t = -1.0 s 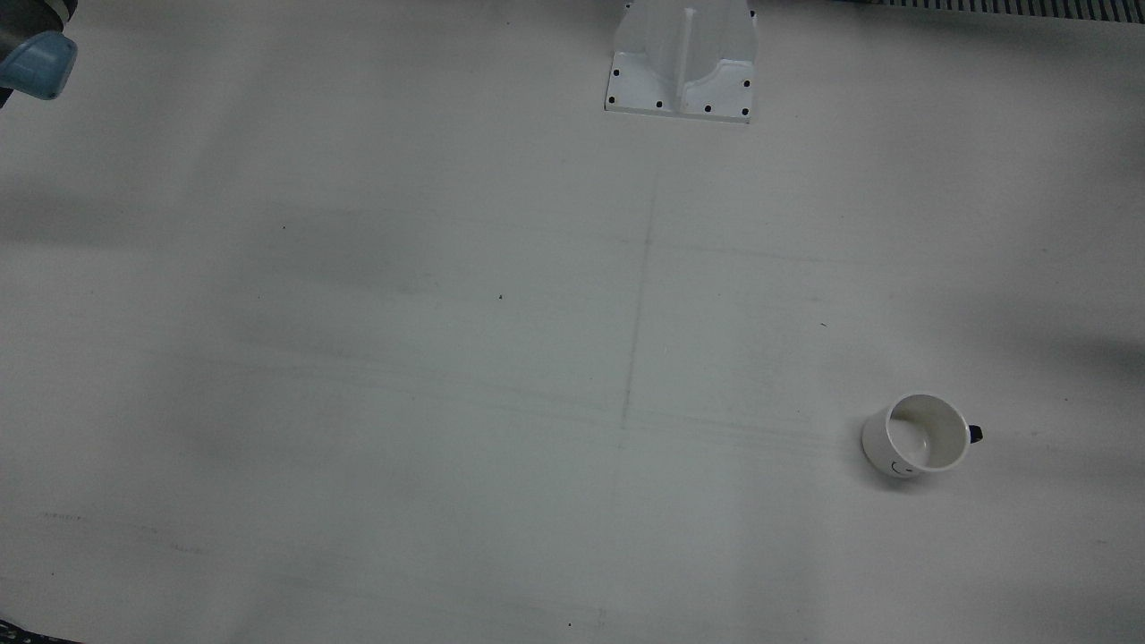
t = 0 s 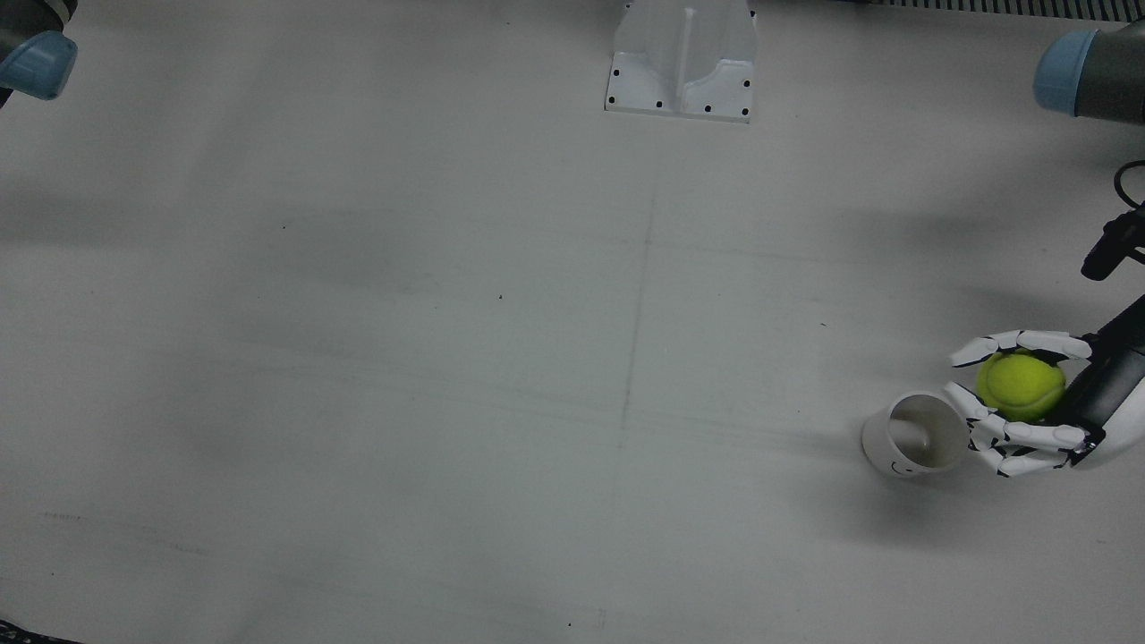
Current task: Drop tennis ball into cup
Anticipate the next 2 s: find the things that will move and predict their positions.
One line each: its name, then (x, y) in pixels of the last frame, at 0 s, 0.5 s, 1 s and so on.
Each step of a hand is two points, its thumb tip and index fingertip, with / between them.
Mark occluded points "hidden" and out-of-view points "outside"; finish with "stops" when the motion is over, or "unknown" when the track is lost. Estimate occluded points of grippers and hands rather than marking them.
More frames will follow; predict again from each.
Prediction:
yellow tennis ball: (1022, 385) (1009, 385) (997, 385) (978, 392) (937, 423)
five-fingered robot hand: (950, 361)/(946, 386) (944, 358)/(945, 423) (937, 355)/(944, 460) (932, 352)/(944, 488) (933, 348)/(947, 486)

